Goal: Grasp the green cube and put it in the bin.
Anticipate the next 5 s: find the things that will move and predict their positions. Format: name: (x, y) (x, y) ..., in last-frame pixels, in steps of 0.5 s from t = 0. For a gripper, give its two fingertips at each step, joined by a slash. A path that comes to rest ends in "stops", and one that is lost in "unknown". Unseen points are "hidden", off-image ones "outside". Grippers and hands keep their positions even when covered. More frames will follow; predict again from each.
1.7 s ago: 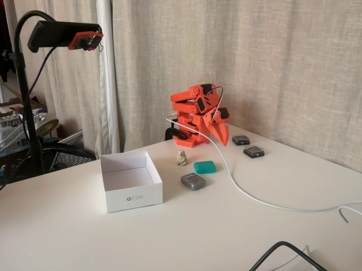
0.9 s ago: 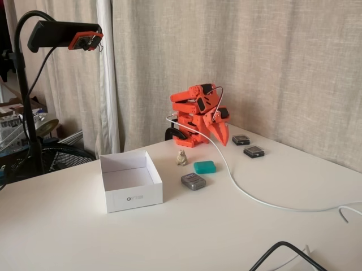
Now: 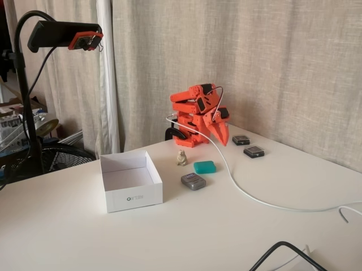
gripper: (226, 146)/(226, 146) (235, 140)/(246, 132) (241, 113)/(259, 101) (234, 102)/(253, 92) (224, 141)/(243, 144) (217, 154)/(233, 156) (213, 157)/(234, 161) (205, 158)/(224, 162) (200, 161)/(216, 168) (199, 166)/(215, 173) (199, 168)/(212, 175)

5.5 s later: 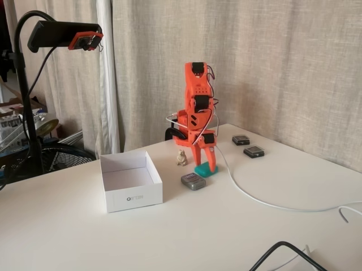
teal green block: (206, 169) (207, 168) (207, 165) (207, 159) (207, 152) (174, 157) (146, 164) (141, 174) (140, 180) stops
gripper: (199, 171)/(211, 177) (203, 174)/(212, 177) (203, 175)/(208, 177) (203, 174)/(206, 175) (205, 161)/(209, 160) (154, 158)/(156, 155) (142, 173)/(143, 172) (143, 173)/(144, 169) (182, 148)/(192, 132) (245, 95)/(251, 70) (251, 126)/(257, 107)

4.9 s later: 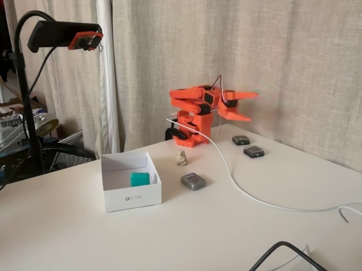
gripper: (252, 121)/(258, 101) (241, 143)/(251, 132) (228, 147)/(229, 147) stops

